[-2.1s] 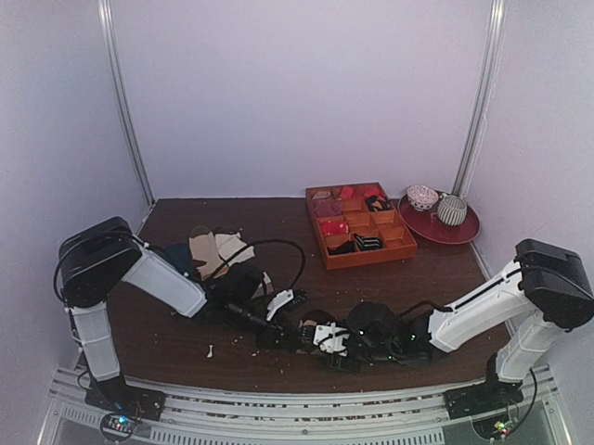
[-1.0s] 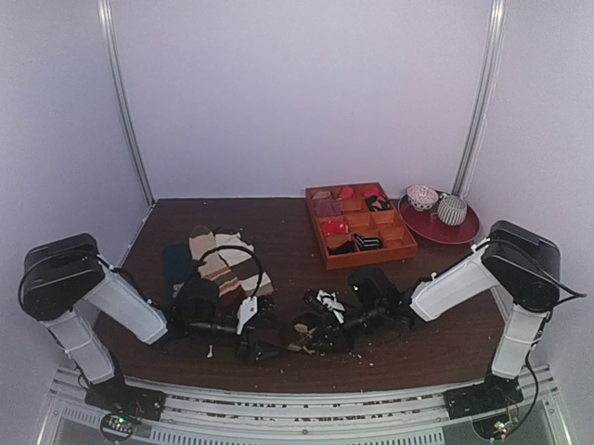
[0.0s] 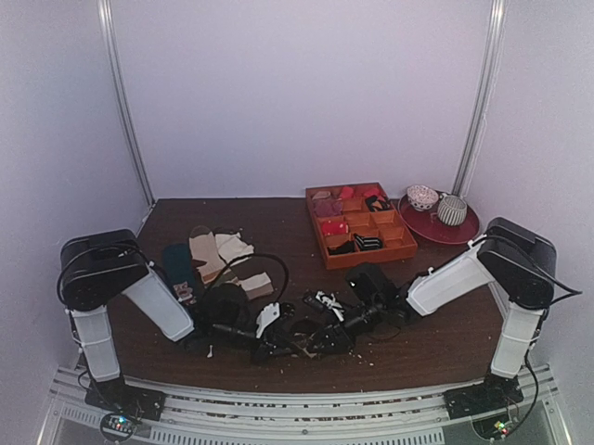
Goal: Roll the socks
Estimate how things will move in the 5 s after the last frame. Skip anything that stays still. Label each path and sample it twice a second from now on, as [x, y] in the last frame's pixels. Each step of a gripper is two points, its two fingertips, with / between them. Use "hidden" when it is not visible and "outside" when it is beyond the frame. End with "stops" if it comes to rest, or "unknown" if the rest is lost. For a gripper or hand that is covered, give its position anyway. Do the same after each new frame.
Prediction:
left gripper: [298, 351]/[300, 343] [307, 351]/[309, 348] [308, 352]/[310, 348] [287, 341]/[289, 335] [290, 344]/[289, 327] [300, 348]/[298, 329] [304, 344]/[307, 339] [307, 343]/[310, 339] [309, 343]/[311, 338] [308, 342]/[310, 336] [300, 340]/[301, 324]
right gripper: [307, 350]/[309, 344] [328, 349]/[327, 341] [321, 356]/[321, 348] [316, 355]/[317, 347] [314, 351]/[316, 345] [313, 350]/[315, 344] [313, 350]/[315, 344] [330, 336]/[327, 329] [329, 343]/[326, 335] [324, 354]/[323, 345] [320, 350]/[321, 342]

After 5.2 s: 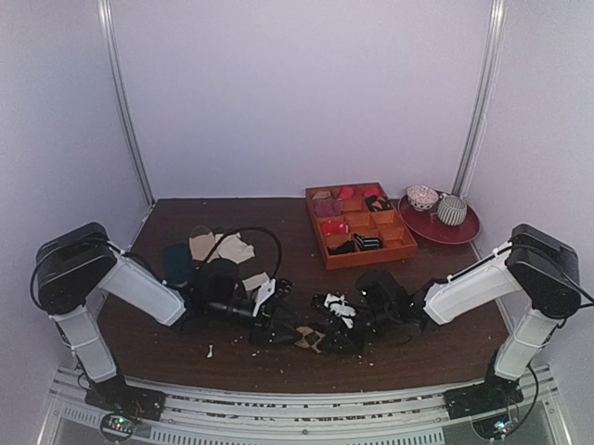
brown argyle socks: [313, 338] [310, 337] [311, 337] [315, 337] [318, 338] [318, 338] [318, 337] [320, 329] [340, 286] [380, 212] [394, 220]
left gripper: [297, 339]/[298, 320] [304, 344]/[304, 324] [308, 340]/[309, 326] [314, 335]/[315, 330] [319, 334]/[321, 329] [319, 334]/[321, 330] [319, 335]/[321, 330] [308, 329]/[312, 324] [277, 312]/[288, 303] [252, 295]/[278, 277] [249, 285]/[273, 268]
right gripper: [318, 349]/[320, 341] [314, 345]/[316, 340] [315, 345]/[316, 339] [321, 338]/[319, 333] [332, 335]/[323, 329] [332, 342]/[321, 336] [329, 346]/[320, 340] [329, 337]/[324, 331] [347, 297]/[343, 288] [383, 228]/[381, 216] [396, 234]/[392, 224]

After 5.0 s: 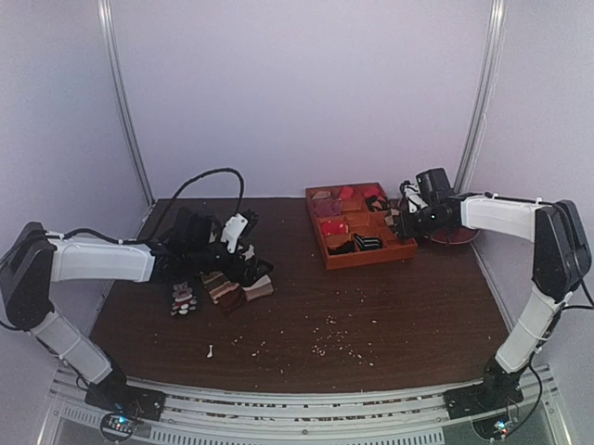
brown argyle socks: [394, 220] [391, 223] [394, 233] [390, 237] [380, 240] stops
left gripper: [249, 285]/[273, 267] [248, 293]/[274, 275] [249, 294]/[276, 275] [249, 294]/[276, 275] [249, 296]/[276, 276] [250, 296]/[276, 278] [254, 298]/[277, 283] stops
right gripper: [396, 234]/[393, 223] [396, 234]/[390, 227] [397, 244]/[391, 236] [392, 247]/[385, 238] [383, 252]/[375, 242] [383, 250]/[378, 240] [386, 247]/[382, 237] [387, 249]/[382, 240] stops

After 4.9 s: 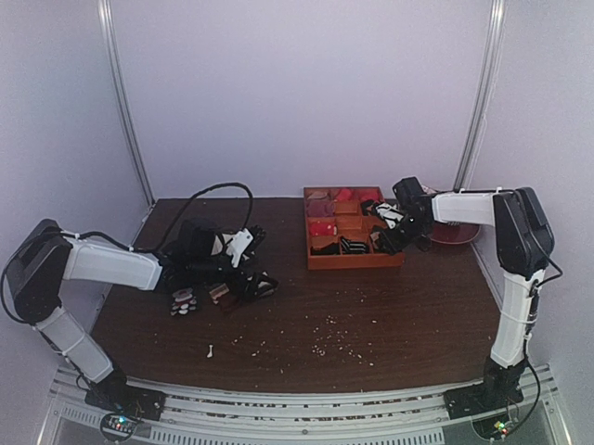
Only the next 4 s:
left gripper: [255, 297]/[278, 283] [255, 297]/[278, 284] [255, 297]/[278, 284] [255, 298]/[278, 285] [256, 297]/[279, 283] [256, 297]/[279, 284] [257, 298]/[279, 285] [255, 294]/[276, 280] [247, 280]/[270, 260]
right gripper: [383, 249]/[378, 240] [384, 249]/[379, 241] [382, 250]/[377, 241] [385, 252]/[380, 242] [399, 235]/[388, 230] [384, 249]/[379, 242] [384, 251]/[379, 245] [386, 243]/[381, 236] [389, 216]/[386, 205]

